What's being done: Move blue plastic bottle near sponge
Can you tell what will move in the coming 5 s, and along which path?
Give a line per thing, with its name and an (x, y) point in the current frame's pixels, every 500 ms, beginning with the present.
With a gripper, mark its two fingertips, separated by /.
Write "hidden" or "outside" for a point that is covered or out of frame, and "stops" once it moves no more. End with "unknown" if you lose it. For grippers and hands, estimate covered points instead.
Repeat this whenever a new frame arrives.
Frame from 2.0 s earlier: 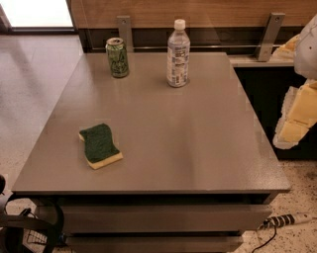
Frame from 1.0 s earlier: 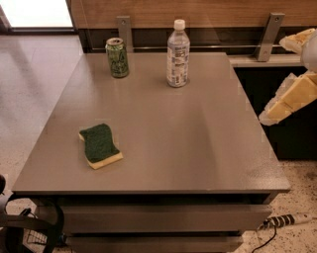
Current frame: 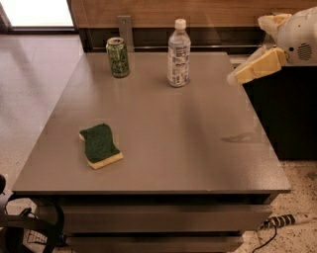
clear plastic water bottle: (178, 56) (178, 56) (178, 56) (178, 56) (178, 56) (178, 56) (178, 56) (172, 56) (168, 56) (167, 56) (170, 50)
white robot gripper with yellow fingers: (230, 80)/(260, 21) (225, 79)/(256, 20) (212, 76)/(242, 22) (192, 73)/(221, 25) (184, 73)/(212, 31) (178, 73)/(205, 36) (169, 72)/(195, 41) (163, 62)/(180, 44) (159, 58)/(173, 45) (158, 59)/(173, 46) (161, 53)/(175, 39)

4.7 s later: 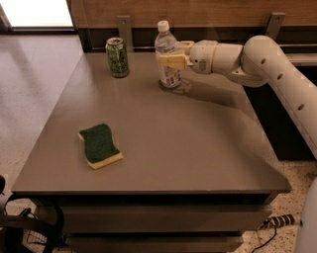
clear plastic water bottle: (167, 56) (172, 46) (174, 57) (177, 78) (166, 96) (155, 107) (155, 104) (157, 94) (160, 86) (158, 89) (155, 95)
white robot gripper with yellow fingers: (158, 59)/(172, 46) (162, 50)/(176, 36) (165, 60)/(179, 45) (167, 81)/(183, 65) (156, 101)/(172, 82) (143, 114)/(159, 91) (141, 112)/(157, 88) (144, 104)/(160, 78) (147, 95)/(165, 71) (144, 96)/(165, 75) (141, 101)/(163, 81)

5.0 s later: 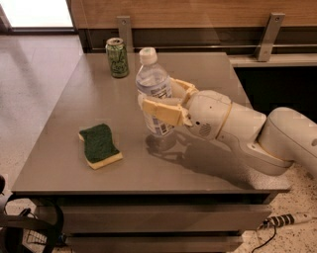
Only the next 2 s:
clear plastic water bottle: (155, 95) (149, 100) (144, 106) (142, 109) (145, 109)
white robot gripper with yellow fingers: (141, 101)/(163, 81) (135, 106)/(156, 85) (129, 112)/(149, 90) (128, 115)/(148, 94) (130, 115)/(151, 95)

